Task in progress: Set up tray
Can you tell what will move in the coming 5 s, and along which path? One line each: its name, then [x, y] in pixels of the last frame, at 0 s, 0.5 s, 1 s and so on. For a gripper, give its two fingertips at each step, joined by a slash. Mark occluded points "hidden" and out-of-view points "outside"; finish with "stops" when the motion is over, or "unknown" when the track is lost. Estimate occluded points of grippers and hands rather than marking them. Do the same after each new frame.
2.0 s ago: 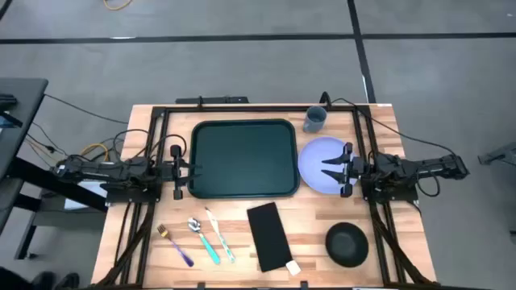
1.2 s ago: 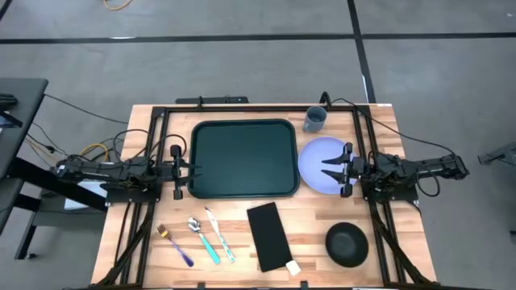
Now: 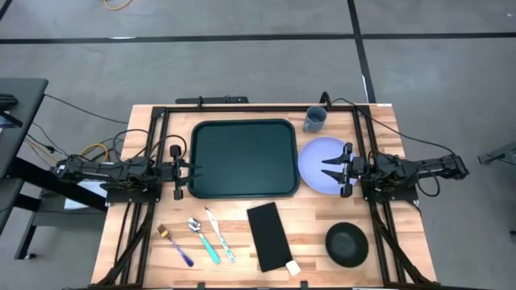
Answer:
robot's left gripper: [202, 168]/[202, 174] [202, 170]/[202, 174] [202, 165]/[201, 166] [201, 159]/[200, 159] stops
robot's right gripper: [321, 170]/[321, 163] [321, 170]/[321, 163] [326, 164]/[325, 160] [339, 137]/[337, 135] [313, 126]/[318, 123] [315, 121]/[321, 116] [317, 126]/[320, 120] [320, 123]/[323, 117] [318, 126]/[320, 120] [315, 128]/[317, 123] [316, 126]/[316, 126]

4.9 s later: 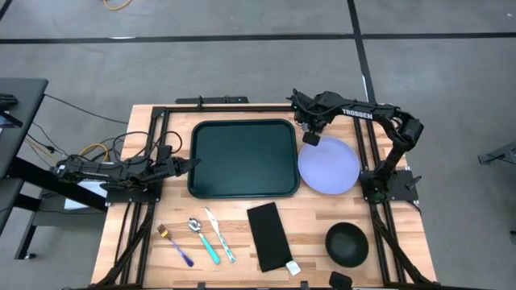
blue-grey mug: [314, 120] [308, 126] [303, 131] [325, 159] [319, 163] [317, 164] [317, 163] [316, 163] [315, 163] [315, 163] [310, 158]
robot's right gripper: [316, 127]/[316, 126] [312, 117]/[312, 117] [299, 124]/[299, 124] [295, 130]/[295, 130] [304, 134]/[304, 134] [314, 144]/[314, 144] [335, 158]/[335, 158] [335, 165]/[341, 164] [327, 165]/[332, 165] [320, 163]/[323, 163] [311, 163]/[311, 163]

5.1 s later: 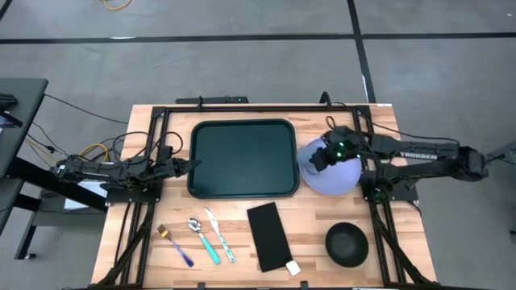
blue-grey mug: [309, 156] [286, 139] [285, 130] [284, 129] [284, 129] [283, 130] stops
robot's right gripper: [309, 161]/[309, 161] [290, 146]/[290, 146] [285, 136]/[285, 136] [285, 135]/[285, 135] [283, 136]/[283, 136] [284, 138]/[284, 138] [282, 138]/[282, 136] [281, 137]/[281, 134] [277, 145]/[278, 142] [308, 161]/[310, 159] [313, 184]/[315, 181]

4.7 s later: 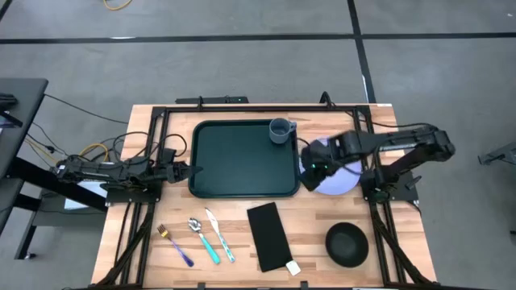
lavender plate: [331, 166] [331, 166] [331, 166] [331, 166] [331, 166] [331, 166] [331, 166] [331, 166] [331, 166] [331, 165] [319, 165]
robot's right gripper: [315, 175]/[317, 173] [312, 187]/[314, 184] [301, 191]/[303, 189] [322, 180]/[325, 179] [346, 182]/[349, 182] [312, 191]/[315, 189] [311, 189]/[313, 187] stops

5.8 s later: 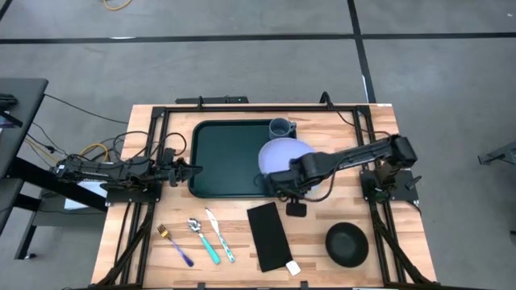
lavender plate: [289, 166] [268, 171] [267, 172] [267, 167] stops
robot's right gripper: [292, 193]/[292, 193] [281, 196]/[281, 196] [275, 197]/[275, 197] [271, 193]/[271, 191] [271, 191]/[271, 188] [303, 189]/[306, 188] [344, 222]/[347, 222] [327, 243]/[330, 242] [325, 252]/[336, 248] [322, 257]/[331, 253] [327, 254]/[331, 252]

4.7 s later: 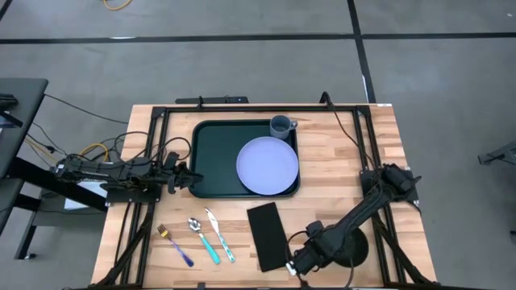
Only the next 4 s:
black bowl: [347, 245] [344, 241] [304, 193] [279, 163] [275, 162] [272, 161] stops
robot's right gripper: [325, 255]/[333, 251] [325, 250]/[326, 250] [294, 204]/[294, 204] [281, 174]/[281, 174] [276, 175]/[276, 175] [274, 176]/[274, 176] [275, 177]/[275, 176] [271, 178]/[270, 172] [265, 174]/[267, 168]

